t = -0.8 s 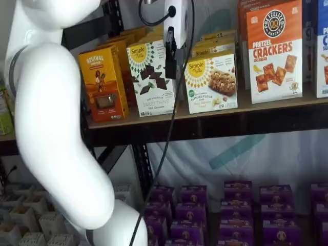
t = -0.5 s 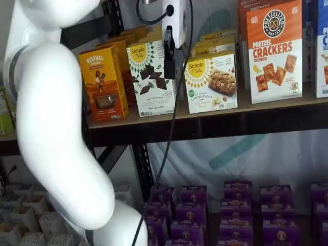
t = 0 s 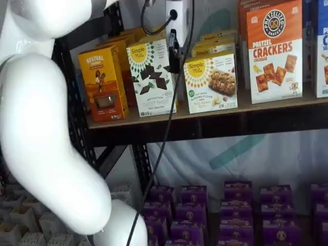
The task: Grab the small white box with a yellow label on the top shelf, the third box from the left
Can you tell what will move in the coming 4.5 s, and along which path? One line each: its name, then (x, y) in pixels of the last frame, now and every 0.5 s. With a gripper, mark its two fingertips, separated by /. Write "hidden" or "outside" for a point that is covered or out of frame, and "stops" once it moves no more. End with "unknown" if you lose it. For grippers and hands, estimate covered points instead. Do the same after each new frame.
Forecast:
white and yellow almond flour bars box: (211, 83) (211, 83) (211, 83) (211, 83) (210, 83) (207, 83) (205, 83) (201, 84) (193, 91) (186, 97)
gripper: (176, 72)/(183, 52) (197, 74)/(201, 57) (202, 76)/(205, 62) (203, 79)/(206, 67) (205, 77)/(208, 66) (205, 75)/(206, 67) (200, 74)/(202, 68) (196, 73)/(198, 67) (188, 76)/(191, 70) (177, 89)/(180, 83)

